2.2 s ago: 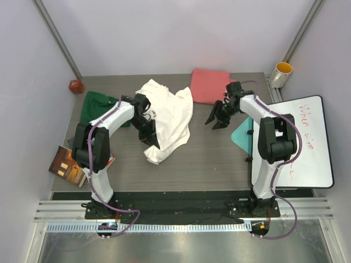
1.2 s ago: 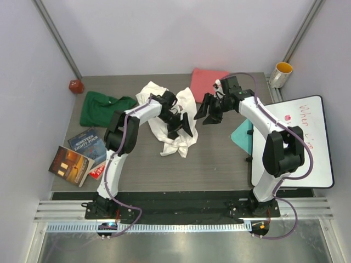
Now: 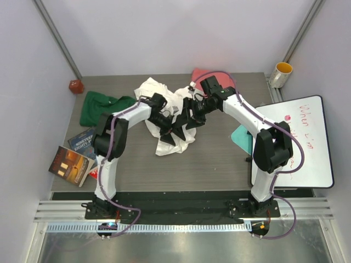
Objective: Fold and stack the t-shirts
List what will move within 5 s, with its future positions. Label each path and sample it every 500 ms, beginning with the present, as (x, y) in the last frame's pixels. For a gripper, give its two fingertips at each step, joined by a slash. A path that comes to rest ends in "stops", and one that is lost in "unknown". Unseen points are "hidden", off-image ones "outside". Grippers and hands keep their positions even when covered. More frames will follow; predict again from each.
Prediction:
white printed t-shirt: (167, 115) (167, 115) (167, 115) (167, 115) (167, 115) (167, 115) (167, 114) (167, 114) (168, 111) (175, 106) (186, 106)
robot's left gripper: (176, 145)/(186, 140) (157, 132)/(168, 128) (131, 127)/(142, 120) (130, 127)/(141, 121) (130, 135)/(141, 129) (129, 134)/(140, 128) (129, 136)/(140, 129) (130, 136)/(140, 130) (129, 134)/(140, 127) (128, 130)/(139, 124) (129, 127)/(141, 121)
robot's right gripper: (178, 126)/(186, 128) (178, 128)/(186, 130) (174, 147)/(183, 148) (169, 154)/(178, 154) (161, 159)/(172, 159) (158, 154)/(169, 155) (165, 157)/(165, 157) (168, 152)/(168, 152) (180, 125)/(180, 125) (189, 94)/(189, 94) (213, 90)/(213, 90)

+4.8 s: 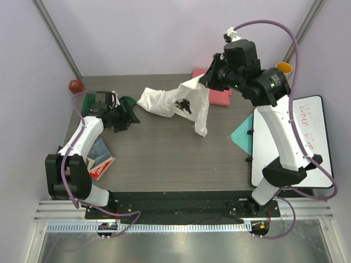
white printed t-shirt: (180, 102) (192, 111) (200, 115) (196, 115) (196, 116) (196, 114) (186, 108) (191, 112) (187, 115) stops
robot's left gripper: (128, 128)/(139, 121) (139, 131)/(151, 126) (162, 136)/(174, 134) (165, 124)/(178, 123) (169, 130)/(175, 130) (167, 132)/(167, 132) (144, 103)/(144, 103) (152, 103)/(152, 103) (163, 123)/(163, 123) (162, 98)/(162, 98) (159, 116)/(169, 113)
robot's right gripper: (202, 80)/(202, 80) (227, 96)/(227, 96) (230, 91)/(230, 91) (221, 90)/(221, 90) (221, 89)/(221, 89) (227, 86)/(227, 86) (247, 72)/(247, 72) (254, 65)/(254, 65) (236, 79)/(236, 79) (233, 73)/(233, 73) (230, 72)/(230, 72)

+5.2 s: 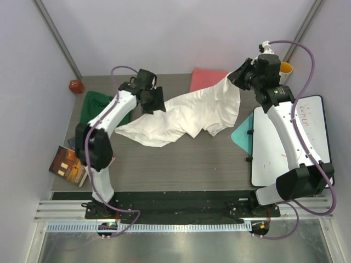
white printed t-shirt: (187, 115) (186, 116) (186, 116) (186, 116) (186, 117) (187, 116) (190, 117) (193, 119) (191, 124) (189, 121) (187, 122)
robot's left gripper: (155, 114)/(166, 111) (162, 140)/(173, 139) (164, 139)/(175, 139) (168, 140)/(178, 140) (172, 141)/(172, 141) (173, 125)/(173, 125) (171, 117)/(171, 117) (147, 121)/(147, 121) (146, 148)/(146, 148) (146, 123)/(146, 123) (145, 121)/(145, 121)
robot's right gripper: (230, 76)/(230, 76) (227, 80)/(227, 80) (227, 81)/(227, 81) (227, 82)/(227, 82) (227, 83)/(227, 83) (229, 86)/(229, 86) (230, 88)/(230, 88) (239, 90)/(239, 90) (234, 91)/(234, 91) (232, 90)/(232, 90) (230, 95)/(230, 95)

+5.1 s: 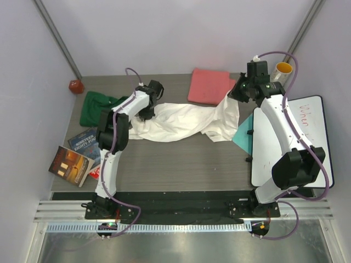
white printed t-shirt: (187, 122) (183, 123) (183, 123) (183, 124) (183, 124) (183, 124) (183, 123) (183, 122) (183, 121) (190, 114) (197, 107)
robot's left gripper: (142, 120)/(144, 120) (127, 125)/(137, 125) (131, 123)/(141, 122) (133, 136)/(143, 136) (135, 136)/(144, 135) (138, 138)/(141, 138) (139, 132)/(139, 132) (132, 110)/(132, 110) (135, 113)/(135, 113) (133, 109)/(133, 109) (129, 88)/(129, 88)
robot's right gripper: (229, 95)/(229, 95) (230, 97)/(230, 97) (231, 102)/(231, 102) (234, 102)/(234, 102) (234, 103)/(234, 103) (234, 104)/(234, 104) (236, 103)/(236, 103) (244, 101)/(244, 101) (239, 113)/(239, 113) (245, 101)/(245, 101) (257, 74)/(257, 74)

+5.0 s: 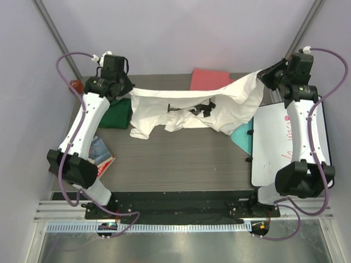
white printed t-shirt: (197, 107) (195, 102) (196, 105) (189, 120) (185, 139) (186, 140) (185, 142) (185, 140) (184, 138) stops
robot's left gripper: (129, 88)/(129, 88) (109, 79)/(109, 79) (78, 79)/(78, 79) (46, 78)/(46, 78) (108, 97)/(108, 97) (116, 99)/(116, 99) (121, 99)/(121, 99) (124, 97)/(124, 97) (126, 97)/(126, 97) (129, 95)/(129, 95) (129, 87)/(129, 87)
robot's right gripper: (257, 74)/(257, 74) (267, 59)/(267, 59) (305, 47)/(305, 47) (313, 49)/(313, 49) (259, 77)/(259, 77) (240, 87)/(240, 87) (220, 99)/(220, 99) (226, 91)/(226, 91) (228, 90)/(228, 90) (232, 78)/(232, 78) (227, 88)/(227, 89)

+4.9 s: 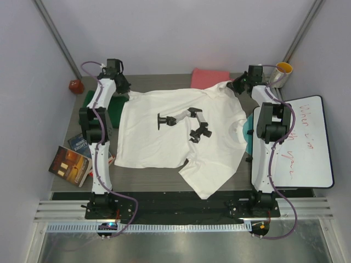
robot's left gripper: (129, 91)/(129, 91) (129, 90)/(129, 90) (130, 90)/(130, 90) (130, 91)/(130, 91) (130, 92)/(130, 92) (131, 92)/(131, 92) (131, 92)/(131, 92) (131, 93)/(131, 93) (130, 90)/(130, 90) (132, 85)/(132, 85) (125, 84)/(125, 84)
robot's right gripper: (228, 85)/(228, 85) (228, 85)/(231, 89) (227, 72)/(230, 77) (217, 79)/(221, 85) (219, 81)/(223, 87) (227, 82)/(231, 88) (224, 82)/(229, 89) (224, 86)/(225, 87) (223, 87)/(223, 87) (225, 82)/(225, 82) (229, 83)/(229, 84)

